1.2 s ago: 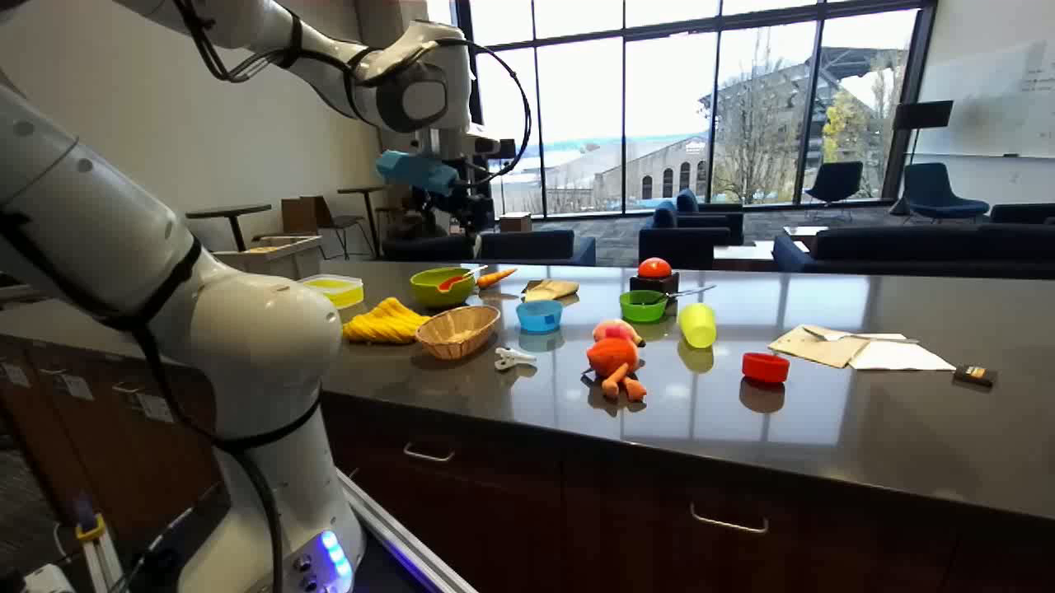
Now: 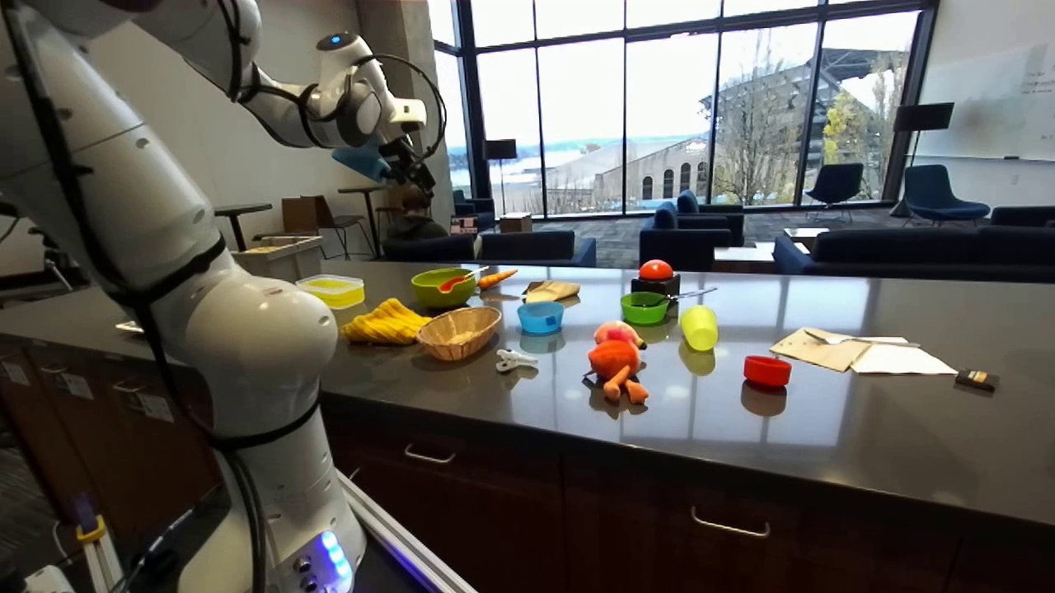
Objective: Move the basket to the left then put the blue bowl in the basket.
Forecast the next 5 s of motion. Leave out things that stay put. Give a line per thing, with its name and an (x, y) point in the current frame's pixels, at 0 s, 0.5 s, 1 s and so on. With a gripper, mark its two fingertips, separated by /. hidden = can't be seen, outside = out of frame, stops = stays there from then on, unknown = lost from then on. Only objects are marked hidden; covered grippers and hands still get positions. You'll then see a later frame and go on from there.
gripper: (430, 197)/(405, 184) (486, 207)/(466, 203) (509, 222)/(502, 224) (473, 261)/(478, 265) (479, 300)/(486, 298) (489, 350)/(510, 344) (474, 352)/(495, 340) (497, 330)/(518, 318) (498, 296)/(520, 283) (503, 294)/(524, 284) (506, 308)/(527, 300)

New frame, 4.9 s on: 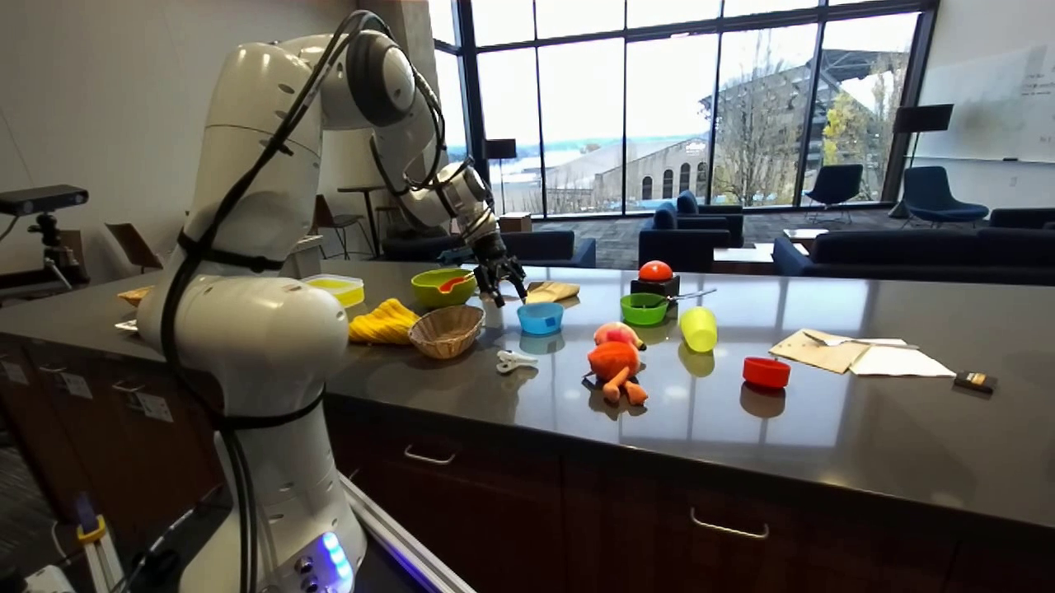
blue bowl: (539, 316) (541, 318) (541, 321) (544, 316) (498, 282) (433, 289) (434, 306) (440, 328) stops
gripper: (503, 303)/(523, 295) (515, 325)/(537, 319) (526, 334)/(536, 331) (536, 313)/(537, 313) (493, 285)/(494, 284) (425, 294)/(425, 293) (430, 300)/(431, 300) (432, 299)/(438, 296) (427, 295)/(439, 287) (455, 283)/(468, 271) (539, 289)/(552, 268)

